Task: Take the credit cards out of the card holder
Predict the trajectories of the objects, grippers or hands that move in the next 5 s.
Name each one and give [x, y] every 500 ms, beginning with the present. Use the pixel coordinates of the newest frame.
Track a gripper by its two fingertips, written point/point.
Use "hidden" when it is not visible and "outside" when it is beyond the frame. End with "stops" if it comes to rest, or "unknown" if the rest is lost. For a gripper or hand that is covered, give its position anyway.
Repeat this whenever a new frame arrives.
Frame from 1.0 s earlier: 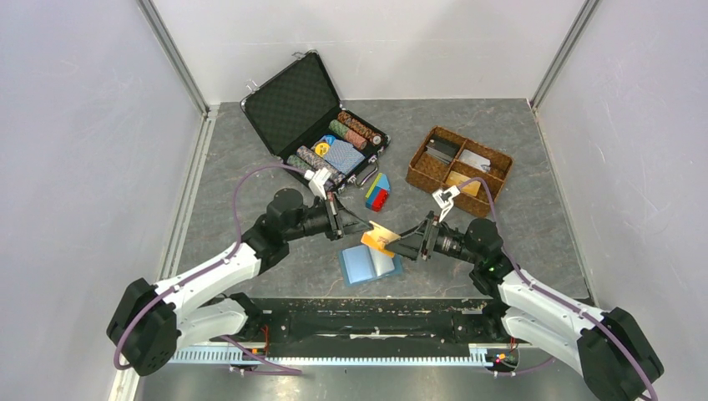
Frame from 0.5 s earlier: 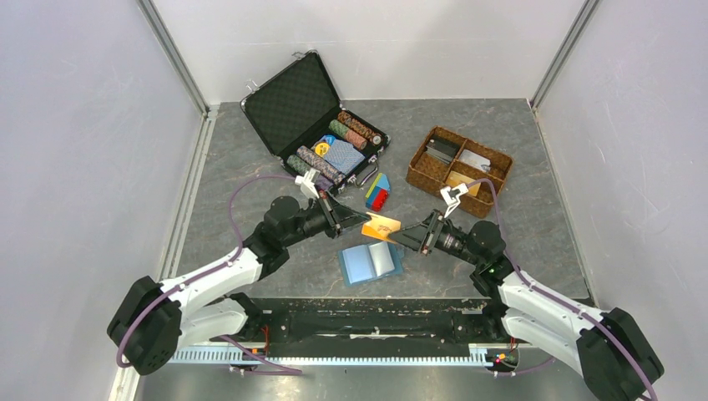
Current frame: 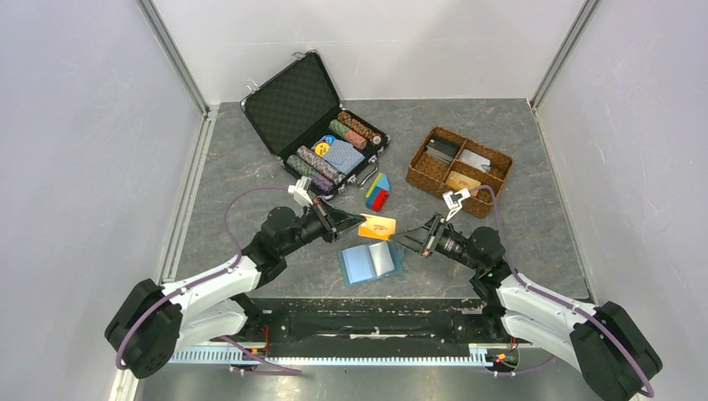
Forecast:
orange credit card: [377, 227] [382, 218] [405, 194] [436, 179] [461, 181] stops
robot's left gripper: [365, 217]/[365, 217] [361, 223]/[366, 214] [348, 226]/[367, 219] [318, 216]/[346, 218] [308, 211]/[337, 218] [306, 210]/[336, 217] stops
robot's right gripper: [390, 236]/[391, 235] [393, 231]/[393, 231] [413, 203]/[413, 203] [459, 185]/[459, 185] [470, 188]/[470, 188] [473, 183]/[473, 183] [471, 183]/[471, 183] [469, 183]/[469, 183] [468, 184]/[469, 185] [468, 181]/[471, 185] [471, 180]/[476, 186]

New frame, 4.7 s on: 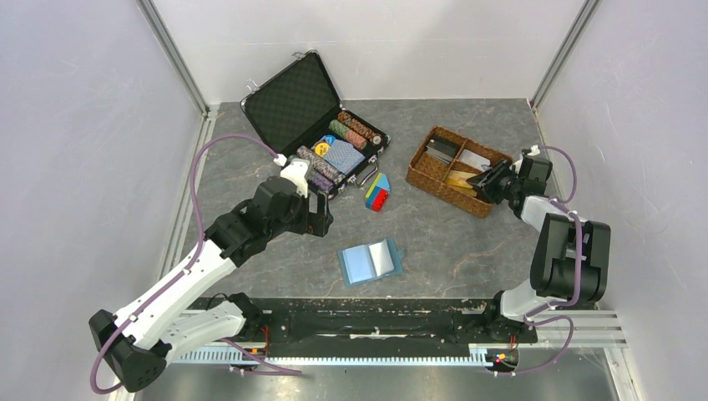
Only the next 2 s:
robot's right gripper: [470, 180]/[474, 186] [475, 177]/[481, 184] [464, 169]/[478, 174] [444, 198]/[472, 193] [443, 213]/[470, 207]

